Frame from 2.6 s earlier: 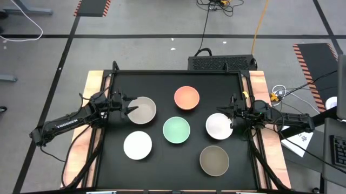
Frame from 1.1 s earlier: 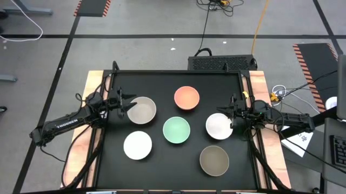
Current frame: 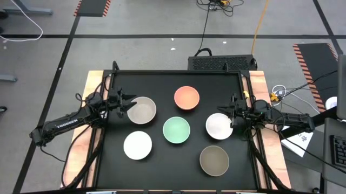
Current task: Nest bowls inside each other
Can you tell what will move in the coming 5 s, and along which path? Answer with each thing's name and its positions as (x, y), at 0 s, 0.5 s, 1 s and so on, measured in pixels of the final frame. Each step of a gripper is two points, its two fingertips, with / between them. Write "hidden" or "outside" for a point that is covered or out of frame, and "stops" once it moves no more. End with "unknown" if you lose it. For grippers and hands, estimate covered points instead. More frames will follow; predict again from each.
left gripper: (137, 95)/(137, 102) (137, 95)/(137, 102) (136, 94)/(136, 101) (135, 91)/(135, 100) (134, 88)/(133, 100) stops
right gripper: (217, 107)/(217, 108) (217, 106)/(217, 108) (218, 105)/(218, 108) (220, 101)/(218, 107) (222, 97)/(218, 107) (221, 97)/(217, 108) (220, 97)/(217, 108) (220, 94)/(216, 104) (220, 94)/(216, 104) (223, 98)/(218, 107) (225, 104)/(219, 111)

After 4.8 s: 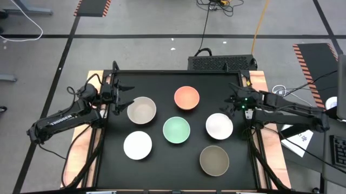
right gripper: (224, 101)/(218, 109) (226, 108)/(220, 114) (227, 111)/(221, 117) (228, 113)/(222, 119) (229, 114)/(222, 120) (229, 114)/(222, 120) (228, 115)/(222, 120) (226, 116)/(223, 119) (225, 117)/(223, 118) stops

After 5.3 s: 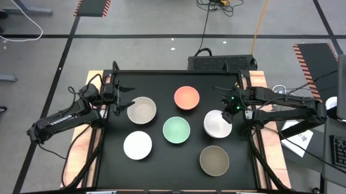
pale pink bowl: (218, 124) (218, 122) (217, 117) (213, 114) (209, 110) (206, 108) (202, 110) (189, 114) (181, 116) (178, 121) (178, 124)
right gripper: (224, 113)/(222, 114) (224, 110)/(222, 112) (222, 105)/(220, 107) (218, 100)/(215, 102) (215, 96)/(212, 98) (211, 94)/(209, 96) (206, 96)/(204, 98) (192, 101)/(190, 102) (185, 102)/(182, 104) (181, 108)/(179, 109) (180, 111)/(178, 112)

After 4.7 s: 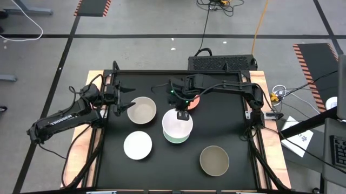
pale pink bowl: (177, 123) (178, 124) (179, 125) (178, 129) (178, 129) (179, 128) (178, 129) (178, 130) (177, 131) (174, 131) (174, 131)
right gripper: (180, 110)/(178, 112) (180, 111)/(178, 113) (181, 112)/(178, 114) (180, 115)/(178, 117) (180, 115)/(178, 117) (181, 114)/(178, 116) (180, 115)/(178, 117) (179, 117)/(177, 118) (178, 118)/(176, 119) (177, 117)/(174, 121) (179, 116)/(174, 123)

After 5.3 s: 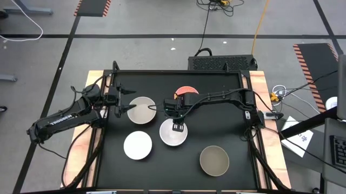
right gripper: (180, 116)/(174, 124) (177, 109)/(171, 116) (184, 105)/(177, 110) (192, 113)/(186, 120) (202, 114)/(197, 123) (213, 113)/(209, 120) (216, 112)/(213, 118) (217, 112)/(215, 115) (217, 113)/(216, 114) (216, 114)/(214, 116) (214, 116)/(213, 118)

